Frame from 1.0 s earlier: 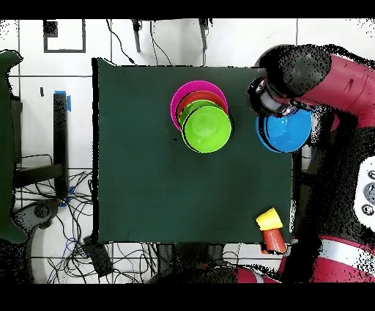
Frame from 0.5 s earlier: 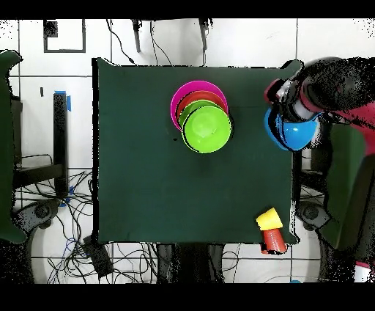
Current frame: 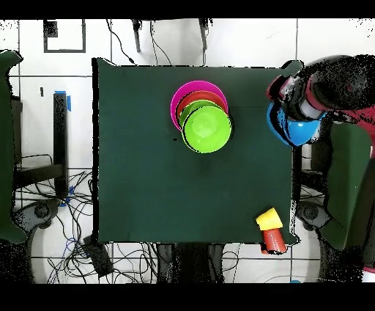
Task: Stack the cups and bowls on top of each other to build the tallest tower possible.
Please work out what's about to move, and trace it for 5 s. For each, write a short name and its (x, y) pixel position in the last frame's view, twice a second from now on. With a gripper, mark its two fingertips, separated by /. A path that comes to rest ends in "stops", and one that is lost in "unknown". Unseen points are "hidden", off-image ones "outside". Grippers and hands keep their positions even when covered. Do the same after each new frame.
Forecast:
blue bowl: (294, 120) (282, 114) (268, 112) (254, 109) (247, 105) (244, 102) (242, 96) (240, 94) (239, 95) (239, 96) (243, 93)
gripper: (280, 100)/(280, 100) (266, 97)/(266, 97) (252, 95)/(252, 95) (235, 93)/(235, 93) (226, 88)/(226, 88) (221, 83)/(221, 83) (219, 78)/(219, 78) stops

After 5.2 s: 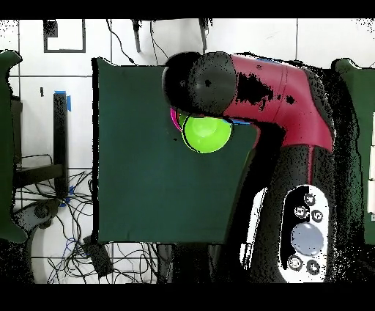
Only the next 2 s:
gripper: (220, 78)/(220, 78) (222, 78)/(222, 78) (221, 77)/(221, 77) (219, 81)/(219, 81) (209, 87)/(209, 87)

